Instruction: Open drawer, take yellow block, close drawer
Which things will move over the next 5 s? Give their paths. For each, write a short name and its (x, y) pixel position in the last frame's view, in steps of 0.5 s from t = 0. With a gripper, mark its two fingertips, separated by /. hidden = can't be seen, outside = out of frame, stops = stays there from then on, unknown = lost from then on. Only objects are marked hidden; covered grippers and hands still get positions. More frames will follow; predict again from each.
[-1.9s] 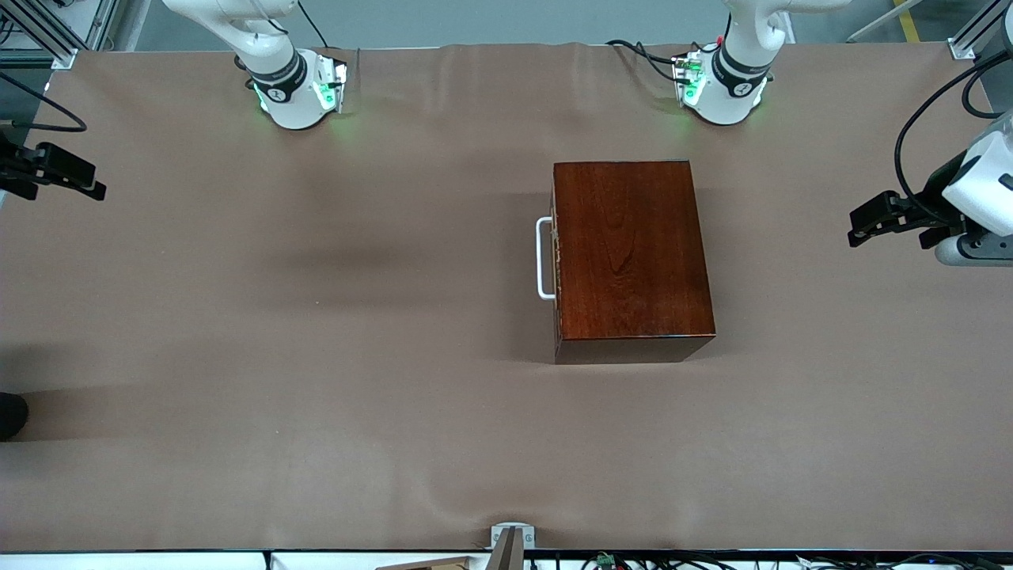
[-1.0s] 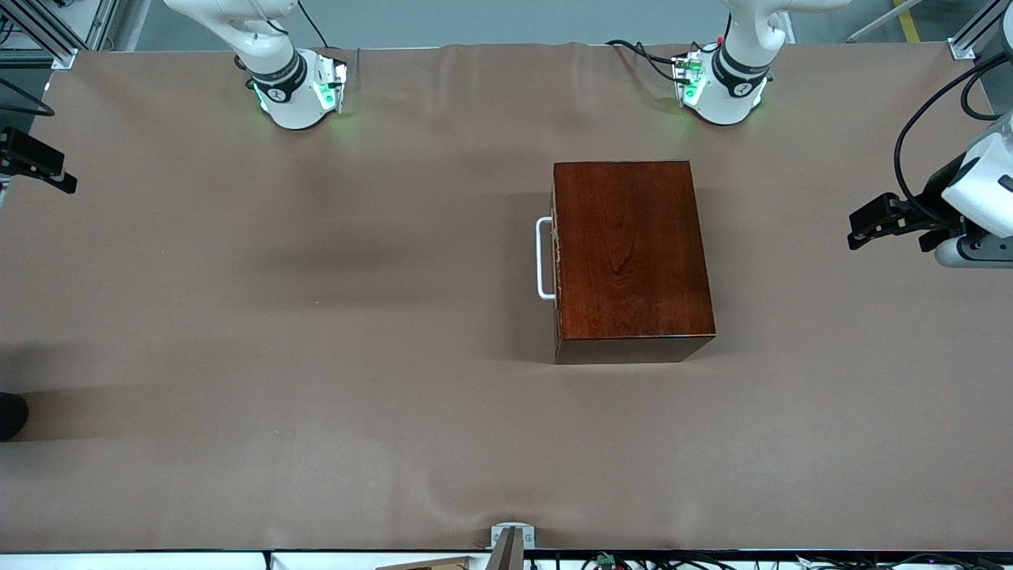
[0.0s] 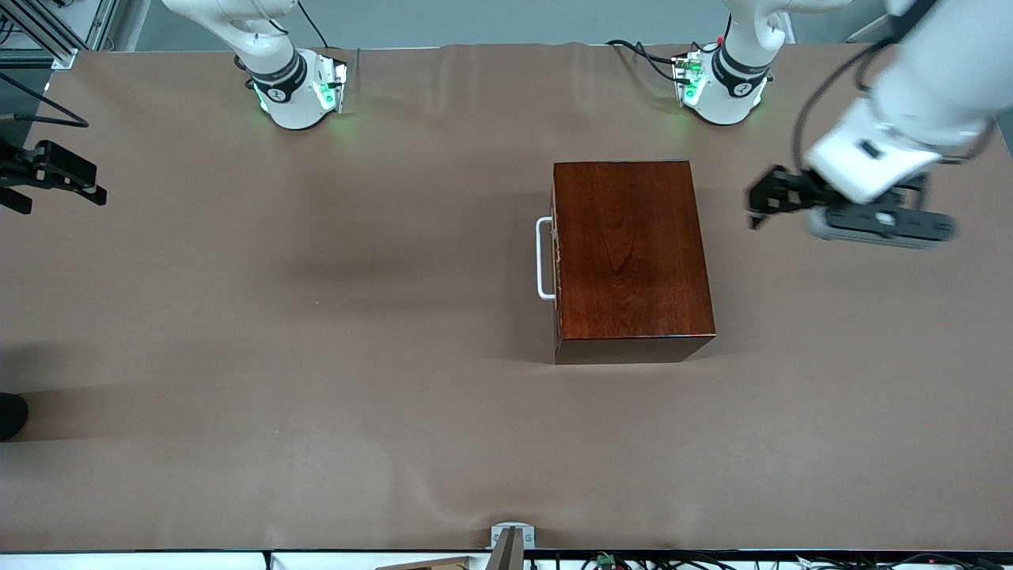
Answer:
wooden drawer with white handle: (619, 260) (619, 260) (619, 260) (619, 260) (619, 260) (619, 260) (617, 260) (607, 260) (597, 260) (583, 260) (567, 260)
robot's left gripper: (754, 225)/(822, 234) (575, 190)/(636, 193) (487, 203)/(539, 199) (483, 234)/(528, 229) (494, 246)/(537, 244) (499, 249)/(540, 248) (502, 253)/(543, 252) (493, 261)/(535, 259) (478, 263)/(521, 261) (461, 261)/(504, 260) (443, 260)/(487, 260)
robot's right gripper: (33, 207)/(102, 199) (34, 206)/(102, 198) (30, 206)/(99, 199) (15, 208)/(85, 202) (27, 215)/(95, 209) (31, 213)/(98, 207) (33, 213)/(100, 206) (41, 213)/(106, 207) (42, 215)/(107, 208) (42, 219)/(105, 216) (51, 230)/(110, 231)

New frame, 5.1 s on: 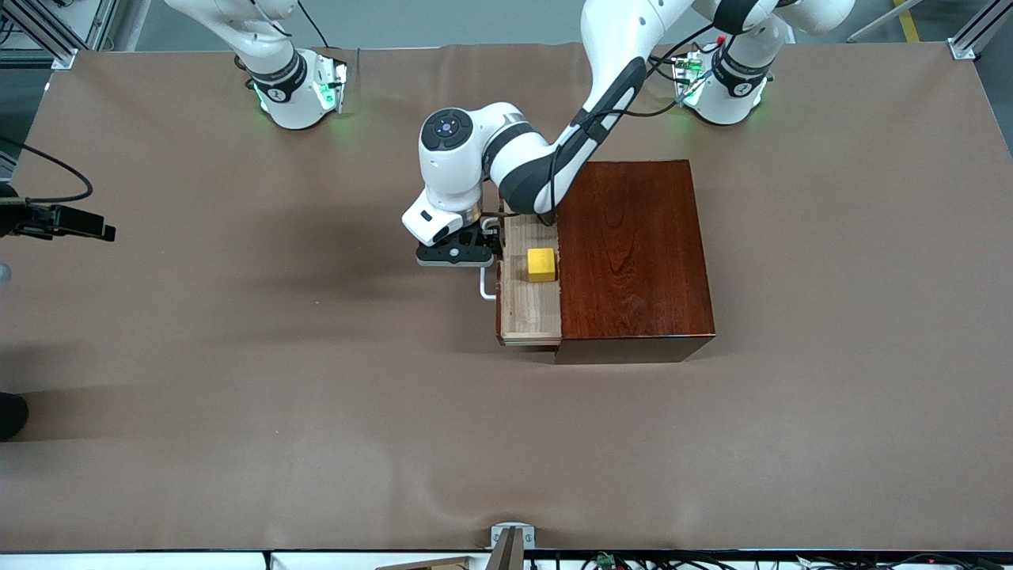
wooden drawer with white handle: (564, 260) (552, 260) (541, 260) stops
yellow block: (541, 264) (530, 263) (521, 263) (515, 264) stops
robot's left gripper: (440, 260)/(484, 261) (428, 259)/(473, 260) (417, 258)/(462, 260) (411, 257)/(456, 259) (411, 253)/(458, 254) (499, 249)/(555, 239) (665, 257)/(725, 245) (795, 248)/(856, 242) (833, 245)/(896, 243) stops
robot's right gripper: (54, 232)/(111, 234) (70, 238)/(120, 246) (92, 237)/(135, 256) (129, 235)/(169, 261) (178, 241)/(216, 274) (227, 241)/(258, 282) (318, 233)/(342, 279) (391, 224)/(407, 274) (460, 235)/(471, 282) (484, 246)/(495, 290) (499, 249)/(508, 291)

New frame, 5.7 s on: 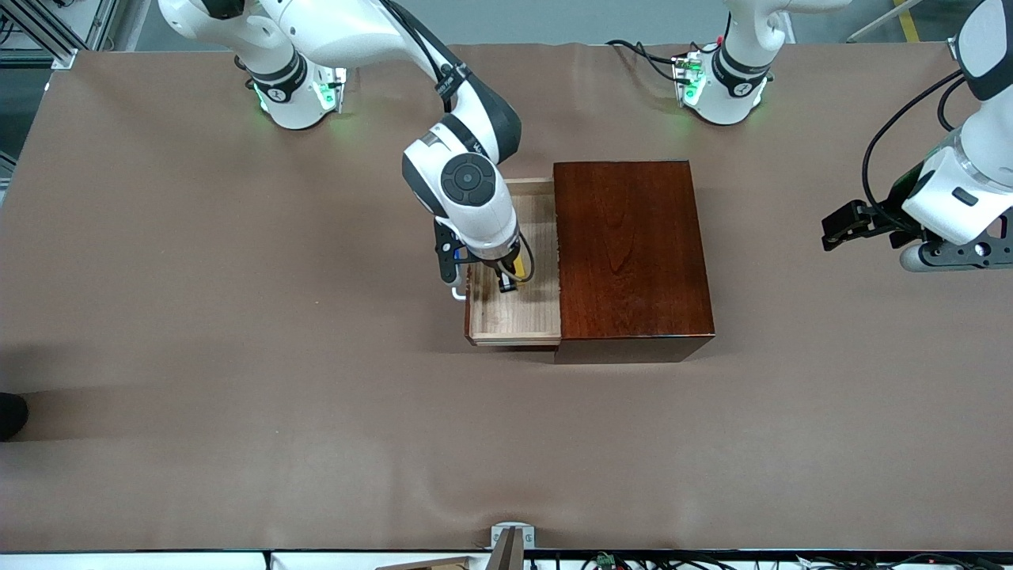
yellow block: (510, 264) (514, 261) (440, 254) (361, 279) (282, 309) (251, 329) (244, 340) (254, 346) stops
robot's left gripper: (828, 246)/(890, 243) (827, 246)/(890, 243) (828, 246)/(890, 243) (785, 239)/(848, 242) (647, 184)/(708, 205) (526, 112)/(567, 154) (449, 167)/(462, 216) (437, 221)/(440, 263) (452, 245)/(451, 286) (459, 237)/(459, 278) (467, 232)/(466, 274)
robot's right gripper: (506, 259)/(511, 283) (508, 249)/(513, 275) (433, 242)/(446, 268) (307, 279)/(330, 298) (260, 306)/(286, 313) (235, 329)/(262, 331) (230, 340)/(255, 340) (241, 349)/(265, 349) (230, 350)/(271, 349) (208, 332)/(253, 330) (171, 283)/(222, 281)

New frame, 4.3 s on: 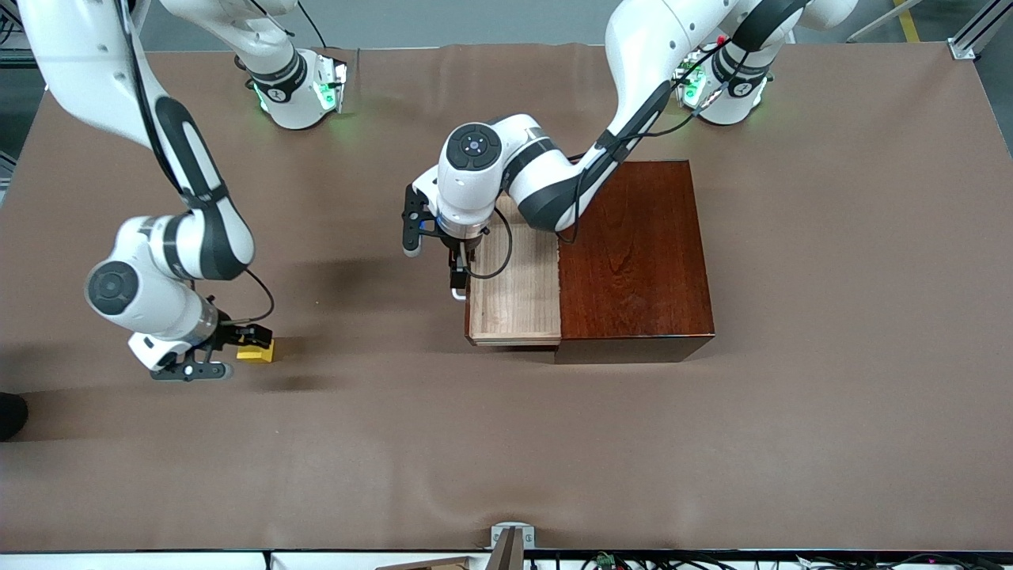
wooden drawer with white handle: (535, 260) (535, 260) (559, 260) (581, 260) (605, 260) (619, 260) stops
robot's left gripper: (455, 241)/(455, 282) (461, 233)/(461, 274) (485, 235)/(486, 277) (506, 234)/(507, 276) (534, 235)/(535, 277) (550, 234)/(552, 276) (531, 243)/(536, 284) (480, 235)/(502, 273) (575, 246)/(633, 259) (726, 247)/(792, 241) (803, 223)/(862, 208)
robot's right gripper: (220, 345)/(264, 344) (185, 303)/(234, 301) (140, 250)/(195, 248) (81, 220)/(143, 220) (70, 208)/(134, 206) (83, 207)/(147, 202) (76, 207)/(140, 203) (72, 210)/(137, 205) (69, 212)/(135, 208) (76, 213)/(141, 208) (84, 210)/(149, 204)

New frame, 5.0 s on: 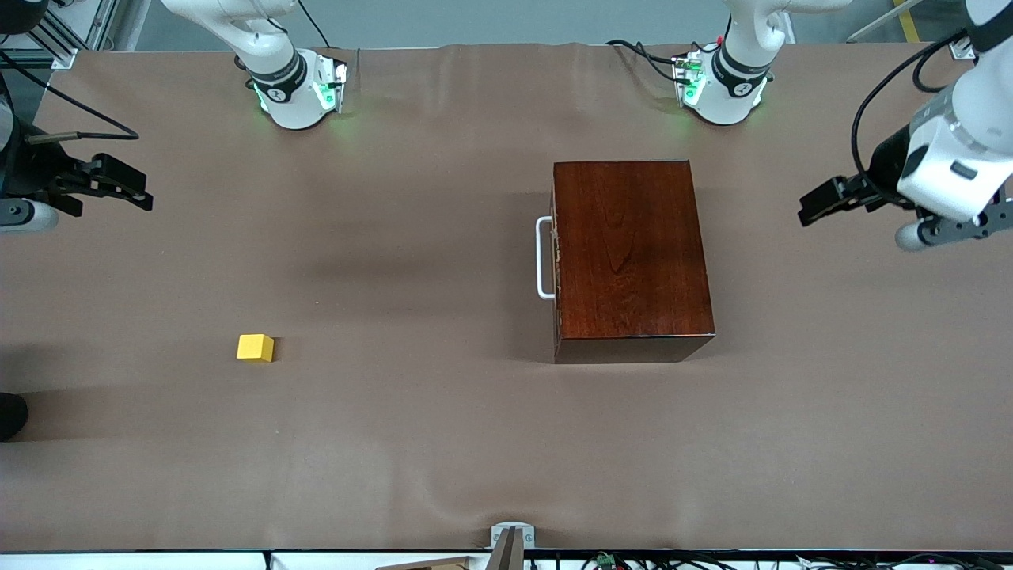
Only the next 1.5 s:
robot's left gripper: (804, 221)/(863, 207) (830, 206)/(894, 207) (831, 219)/(896, 220) (833, 220)/(898, 221)

